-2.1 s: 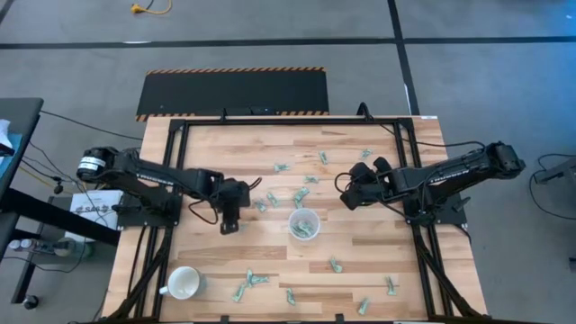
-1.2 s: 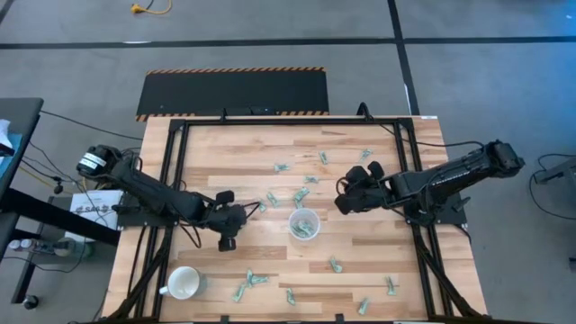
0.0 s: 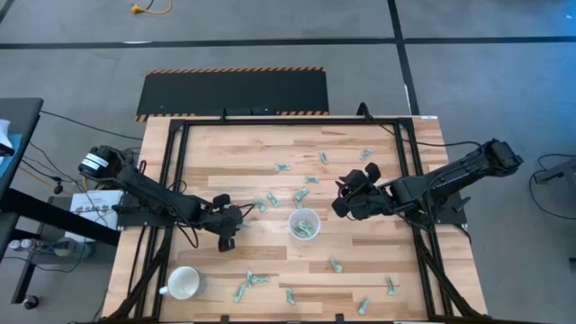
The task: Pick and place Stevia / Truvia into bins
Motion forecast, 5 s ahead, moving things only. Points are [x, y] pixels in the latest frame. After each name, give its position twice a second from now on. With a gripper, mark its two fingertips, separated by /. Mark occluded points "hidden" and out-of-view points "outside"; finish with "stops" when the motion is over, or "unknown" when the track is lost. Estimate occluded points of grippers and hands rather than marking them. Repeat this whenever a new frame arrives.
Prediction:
green sweetener packet: [242, 226] hidden hidden [293, 227] [296, 228] [299, 227] [302, 223] [305, 227] stops
robot's left gripper: [240, 223]/[240, 230] [242, 226]/[242, 228] [255, 220]/[255, 220] [288, 226]/[288, 226] [294, 226]/[294, 227] [297, 226]/[296, 227] [301, 222]/[301, 223] [304, 225]/[303, 226] [299, 219]/[297, 226] [272, 206]/[270, 214] [263, 197]/[262, 204]
robot's right gripper: [336, 182]/[339, 179] [337, 179]/[340, 176] [337, 177]/[340, 174] [337, 177]/[340, 174] [337, 177]/[340, 174] [337, 174]/[340, 171] [337, 174]/[340, 171] [337, 174]/[340, 171] [337, 175]/[340, 172] [336, 175]/[339, 172] [343, 153]/[346, 152]

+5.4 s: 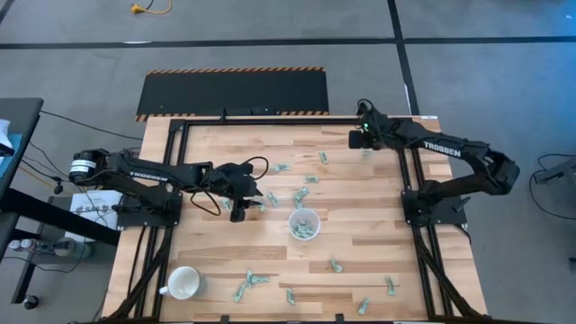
green sweetener packet: [366, 154] hidden hidden hidden hidden hidden [302, 212] [302, 217] [302, 223] stops
robot's left gripper: [263, 196]/[262, 203] [263, 200]/[262, 207] [263, 199]/[262, 206] [264, 199]/[262, 206] [264, 196]/[263, 203] [255, 184]/[255, 191] [254, 190]/[253, 197] [258, 202]/[256, 209] [259, 202]/[256, 210] [262, 200]/[259, 210] [257, 205]/[256, 210]
robot's right gripper: [364, 142]/[368, 142] [364, 148]/[369, 149] [359, 149]/[368, 151] [359, 156]/[366, 157] [361, 155]/[361, 155] [334, 167]/[334, 167] [309, 210]/[309, 209] [303, 215]/[303, 213] [303, 220]/[304, 214] [305, 216]/[307, 210] [307, 200]/[310, 195]

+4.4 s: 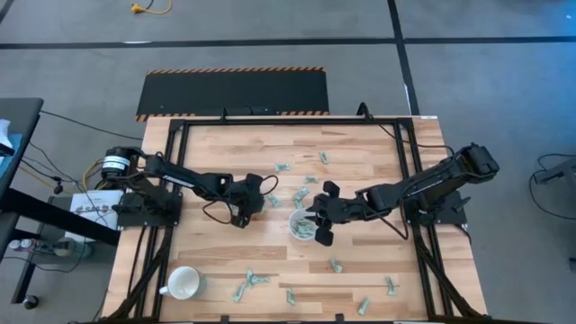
green sweetener packet: hidden [261, 206] [258, 212] [274, 203] [293, 220] [300, 222] [301, 225] stops
robot's left gripper: [263, 201]/[259, 210] [258, 204]/[257, 210] [254, 210]/[254, 211] [274, 205]/[274, 205] [293, 216]/[293, 216] [299, 220]/[299, 220] [300, 217]/[297, 222] [280, 201]/[278, 209] [267, 202]/[264, 210] stops
robot's right gripper: [305, 217]/[306, 212] [307, 201]/[309, 195] [308, 199]/[311, 194] [323, 183]/[327, 179] [330, 178]/[335, 174] [338, 181]/[342, 177] [337, 180]/[341, 176] [340, 172]/[343, 168] [330, 151]/[334, 147] [324, 153]/[329, 148] [320, 161]/[328, 156]

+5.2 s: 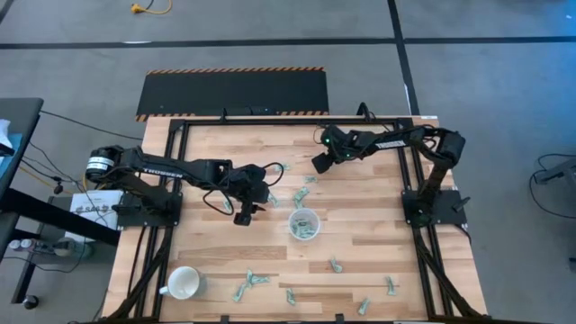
robot's left gripper: [268, 202]/[266, 210] [264, 197]/[263, 204] [250, 196]/[249, 203] [232, 192]/[231, 199] [227, 194]/[227, 201] [220, 194]/[221, 201] [221, 194]/[221, 201] [232, 196]/[231, 203] [233, 202]/[230, 209] stops
robot's right gripper: [321, 161]/[328, 157] [323, 160]/[324, 158] [318, 164]/[318, 164] [316, 177]/[316, 177] [311, 209]/[311, 209] [305, 223]/[305, 223] [311, 222]/[312, 217] [347, 192]/[350, 188] [343, 197]/[346, 192] [338, 197]/[341, 193] [338, 197]/[341, 192]

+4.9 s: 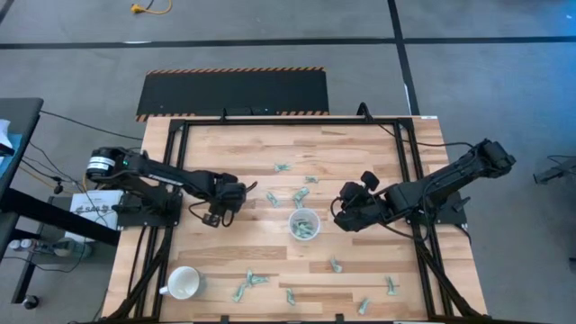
green sweetener packet: hidden hidden hidden [276, 208] [296, 225] [300, 227] stops
robot's left gripper: [229, 202]/[226, 208] [234, 203]/[234, 204] [241, 205]/[241, 205] [274, 210]/[274, 210] [295, 225]/[295, 225] [299, 225]/[299, 225] [298, 219]/[295, 224] [265, 204]/[263, 210] [258, 206]/[256, 212] stops
robot's right gripper: [338, 197]/[341, 192] [338, 193]/[341, 189] [336, 187]/[340, 183] [335, 191]/[338, 186] [335, 191]/[338, 186] [332, 194]/[335, 189] [331, 194]/[334, 189] [331, 194]/[334, 189] [317, 193]/[319, 188] [316, 179]/[318, 175] [310, 183]/[315, 174]

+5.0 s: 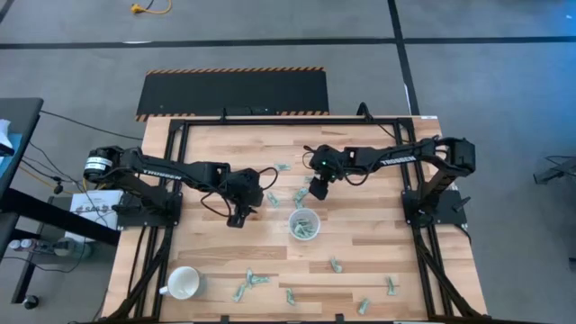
robot's left gripper: [259, 206]/[258, 212] [261, 206]/[259, 212] [261, 206]/[259, 212] [261, 206]/[259, 212] [260, 208]/[258, 214] [263, 207]/[261, 213] [264, 207]/[263, 212] [264, 207]/[263, 212] [265, 207]/[264, 212] [265, 203]/[264, 208] [268, 177]/[268, 183]
robot's right gripper: [310, 183]/[315, 174] [310, 181]/[315, 173] [310, 183]/[314, 176] [308, 186]/[312, 180] [306, 184]/[310, 178] [311, 175]/[311, 174] [306, 176]/[306, 176] [309, 178]/[312, 172] [310, 178]/[314, 171] [312, 171]/[312, 171] [304, 182]/[304, 182]

